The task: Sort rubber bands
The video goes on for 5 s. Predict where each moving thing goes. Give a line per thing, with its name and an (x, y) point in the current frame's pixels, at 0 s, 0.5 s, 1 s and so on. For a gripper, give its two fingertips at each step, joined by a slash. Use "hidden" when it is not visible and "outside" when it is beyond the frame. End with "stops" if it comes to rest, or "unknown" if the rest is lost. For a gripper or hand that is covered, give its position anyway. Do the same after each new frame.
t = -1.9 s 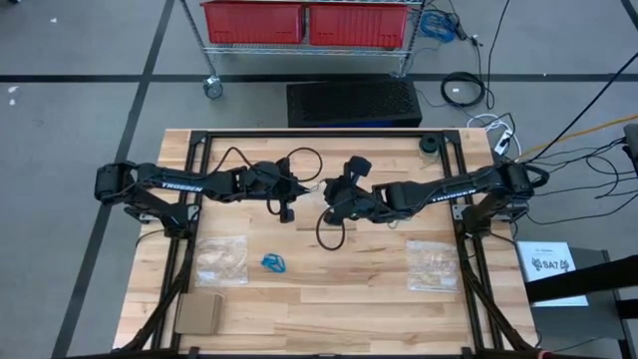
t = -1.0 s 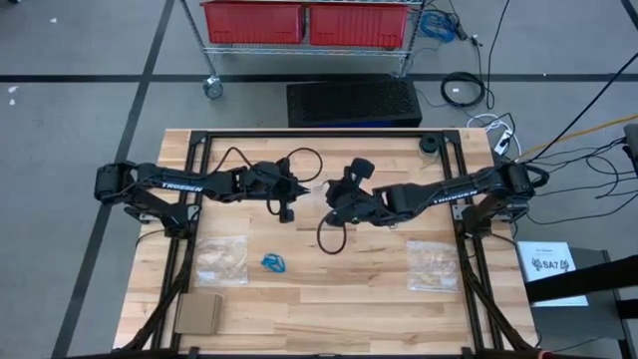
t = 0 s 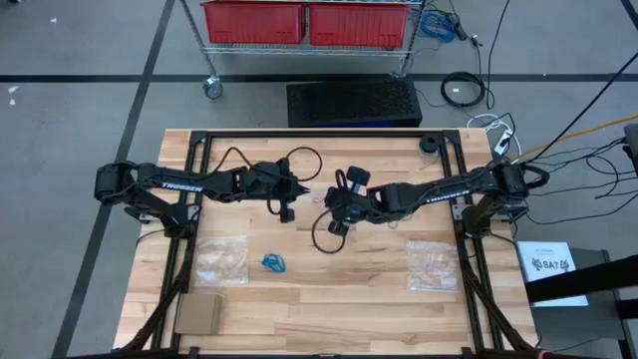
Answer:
robot's right gripper: (331, 194)/(331, 194) (330, 194)/(330, 194) (327, 197)/(327, 197) (325, 199)/(326, 195) (330, 197)/(332, 186) (362, 200)/(364, 188) (392, 204)/(401, 196) (396, 202)/(410, 195) (395, 202)/(401, 200) (390, 201)/(390, 201) (373, 200)/(373, 200)

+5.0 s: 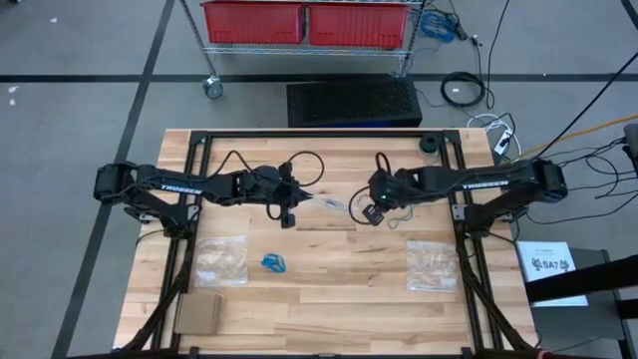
grey-blue rubber band: hidden (357, 195) (343, 191) (335, 189) (333, 187) (330, 190) hidden hidden hidden (330, 198) (330, 199)
robot's right gripper: (373, 200)/(373, 200) (361, 189)/(361, 189) (346, 187)/(346, 187) (340, 183)/(340, 183) (338, 186)/(338, 186) (335, 190)/(335, 190) (333, 192)/(333, 192) (328, 199)/(329, 198) (326, 208)/(331, 196) (329, 206)/(334, 193) (331, 213)/(336, 199)

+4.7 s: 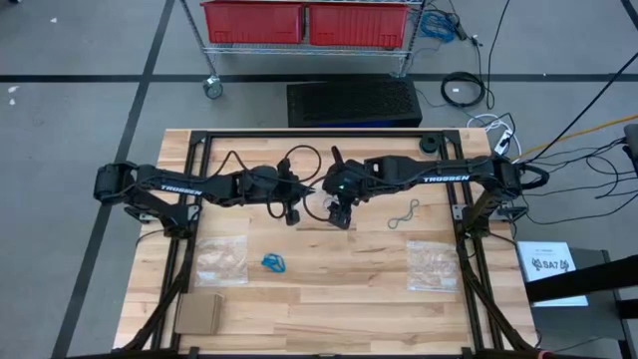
robot's right gripper: (328, 209)/(333, 194) (332, 210)/(336, 199) (329, 206)/(332, 197) (334, 200)/(337, 189) (335, 195)/(335, 195) (334, 198)/(334, 198) (336, 201)/(336, 201) (336, 198)/(336, 198) (337, 207)/(339, 200) (339, 209)/(339, 208) (329, 198)/(329, 198)

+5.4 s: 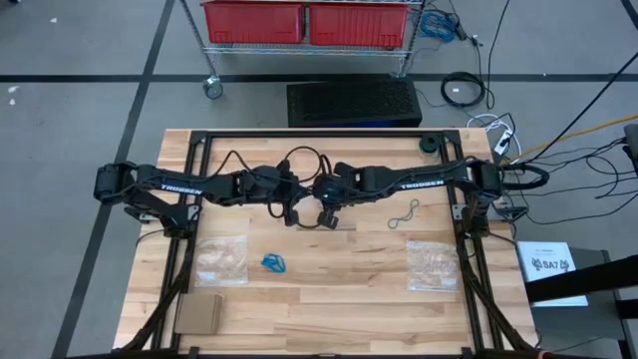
grey-blue rubber band: hidden (319, 205) hidden (332, 206) stops
grey-blue rubber band: hidden (315, 204) hidden (332, 204) stops
grey-blue rubber band: (403, 213) (403, 213) (403, 213) (403, 213) hidden hidden hidden hidden hidden hidden (341, 224)
robot's right gripper: (323, 197)/(323, 197) (319, 210)/(324, 195) (320, 214)/(325, 196) (340, 215)/(345, 195) (384, 225)/(390, 207) (374, 226)/(380, 215) (395, 222)/(399, 212) (402, 222)/(404, 212) (399, 221)/(399, 220) (370, 232)/(370, 232) (343, 234)/(343, 234)

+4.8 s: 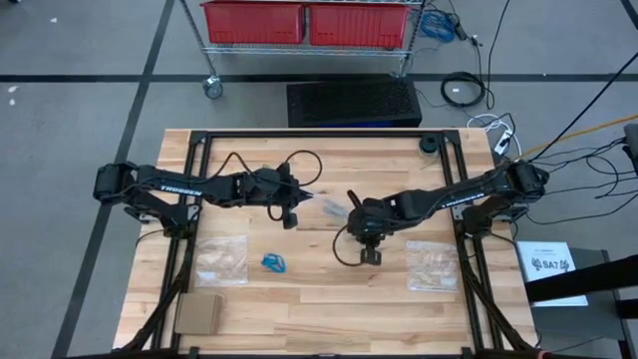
grey-blue rubber band: (351, 232) (327, 212) (325, 202) (322, 200) (320, 203) (320, 199) (323, 192) (325, 185) (323, 195) (322, 202) (322, 204)
robot's right gripper: (356, 240)/(356, 240) (331, 211)/(331, 211) (329, 193)/(329, 193) (326, 199)/(326, 199) (324, 203)/(324, 203) (332, 195)/(332, 195) (331, 185)/(331, 185) (330, 183)/(330, 183) (328, 191)/(328, 191) (325, 200)/(325, 200) (327, 204)/(327, 204)

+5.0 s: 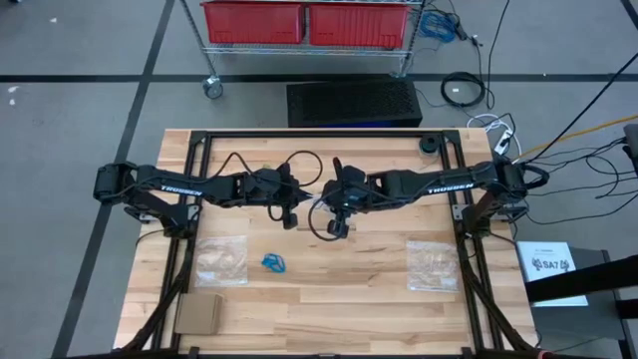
clear zip bag: (330, 205) (329, 207) (330, 203) (330, 204) (329, 203) (330, 202) (330, 202) (331, 202) (332, 201) (334, 232) (335, 251)
grey-blue rubber band: hidden hidden (332, 204) (332, 207) (331, 206) (332, 206) (333, 206) (334, 206) (336, 205) (342, 243) (345, 266)
grey-blue rubber band: hidden hidden (333, 203) (332, 206) (331, 205) (332, 205) (334, 205) (336, 205) (338, 204) (344, 241) (347, 263)
grey-blue rubber band: (322, 204) (321, 209) (325, 200) (325, 202) (325, 199) (326, 199) (326, 200) (327, 201) (327, 200) (329, 233) (331, 253)
robot's left gripper: (311, 196)/(311, 196) (311, 196)/(311, 196) (311, 196)/(311, 196) (311, 196)/(311, 196) (311, 197)/(311, 197) (311, 197)/(311, 197) (311, 197)/(311, 197) (310, 197)/(310, 197) (309, 196)/(309, 196) (314, 231)/(313, 234) (320, 228)/(319, 237)
robot's right gripper: (327, 204)/(327, 204) (323, 212)/(323, 212) (331, 192)/(331, 192) (331, 200)/(331, 200) (334, 200)/(334, 200) (335, 208)/(338, 200) (351, 205)/(355, 191) (386, 225)/(389, 216) (377, 243)/(378, 238) (369, 236)/(369, 235) (363, 238)/(365, 232)

